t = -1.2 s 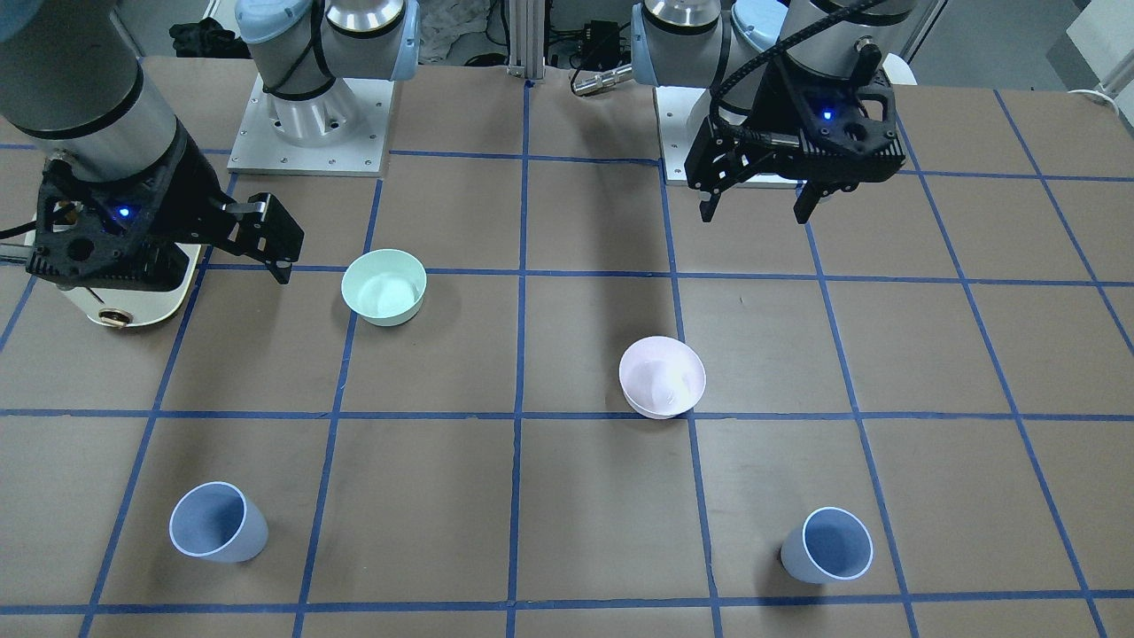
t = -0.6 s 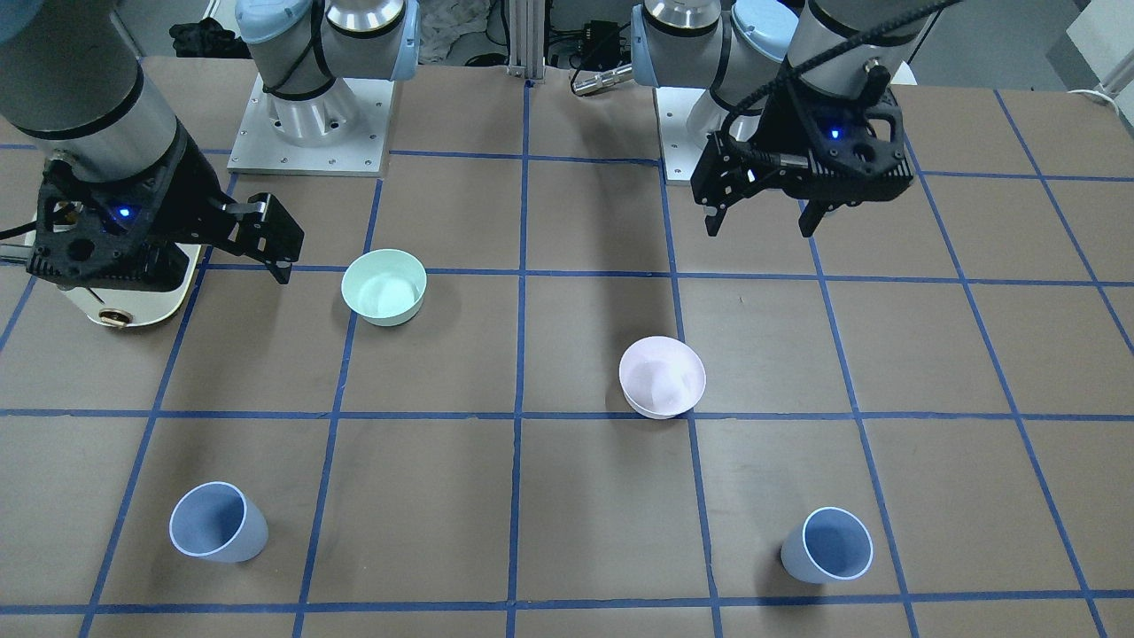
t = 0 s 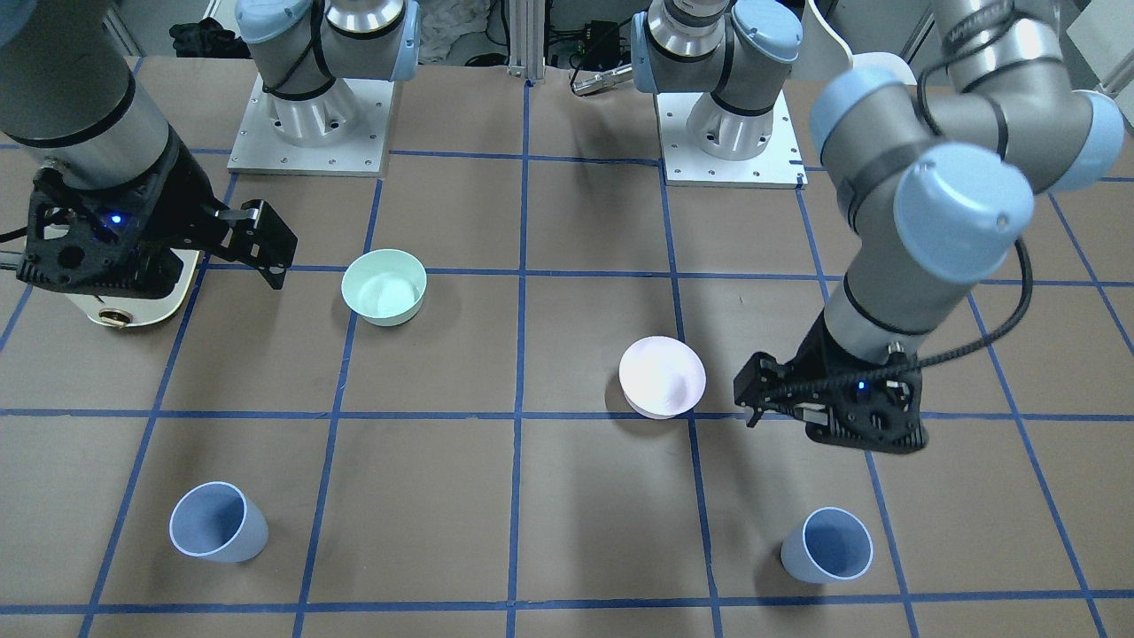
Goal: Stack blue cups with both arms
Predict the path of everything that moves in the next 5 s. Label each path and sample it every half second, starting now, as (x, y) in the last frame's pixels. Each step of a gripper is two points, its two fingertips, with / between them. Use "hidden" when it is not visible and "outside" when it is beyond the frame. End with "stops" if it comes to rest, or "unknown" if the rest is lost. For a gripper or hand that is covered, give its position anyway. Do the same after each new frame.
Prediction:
blue cup: (218, 523) (218, 523) (218, 523) (218, 523) (218, 523) (218, 520) (217, 512) (287, 479) (403, 430) (445, 414) (477, 403)
blue cup: (827, 546) (827, 546) (827, 546) (721, 513) (610, 479) (532, 455) (512, 448) stops
robot's left gripper: (831, 425)/(749, 415) (837, 521)/(759, 507) (811, 546)/(767, 536) (768, 546)/(764, 545) (578, 486)/(574, 485) (493, 447)/(489, 446) (549, 440)/(497, 429) (699, 337)/(616, 331) (760, 214)/(676, 209) (787, 212)/(702, 211) (795, 219)/(709, 219)
robot's right gripper: (279, 283)/(185, 277) (206, 383)/(114, 378) (191, 481)/(105, 479) (208, 517)/(127, 515) (218, 529)/(145, 527) (198, 530)/(179, 530) (182, 525)/(178, 525) (235, 485)/(231, 484) (369, 426)/(366, 426) (464, 389)/(461, 388) (470, 383)/(466, 382)

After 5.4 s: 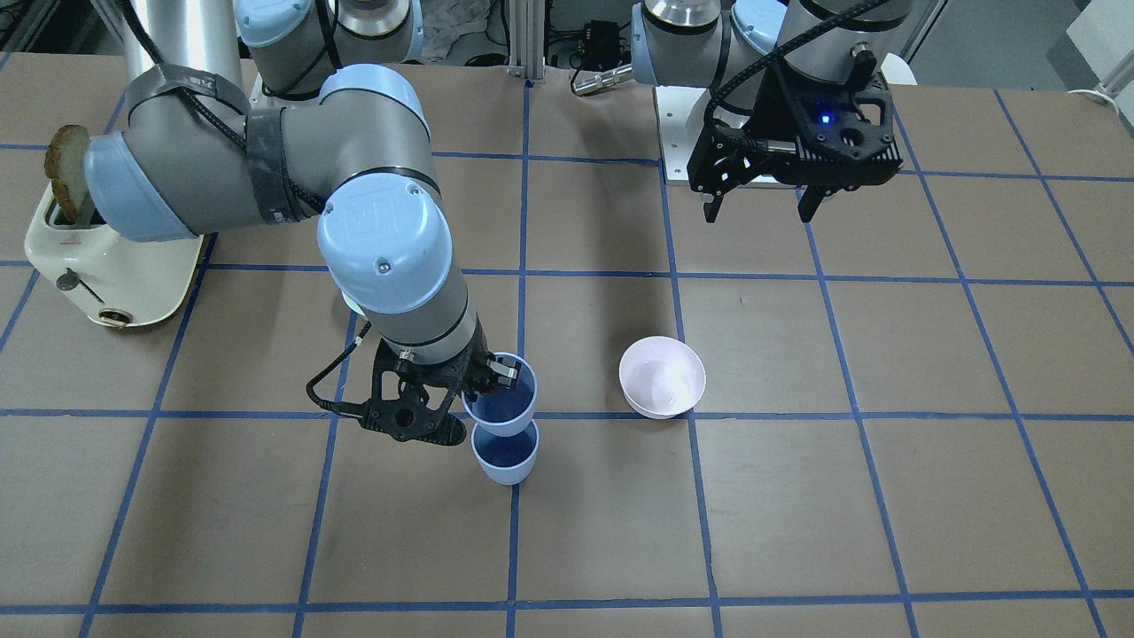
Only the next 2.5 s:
blue cup: (500, 395) (500, 410) (500, 426) stops
robot's right gripper: (472, 391)/(468, 390) (475, 406)/(470, 405) (500, 418)/(437, 406) (424, 400)/(342, 389) (311, 308)/(222, 304) (285, 261)/(193, 255)

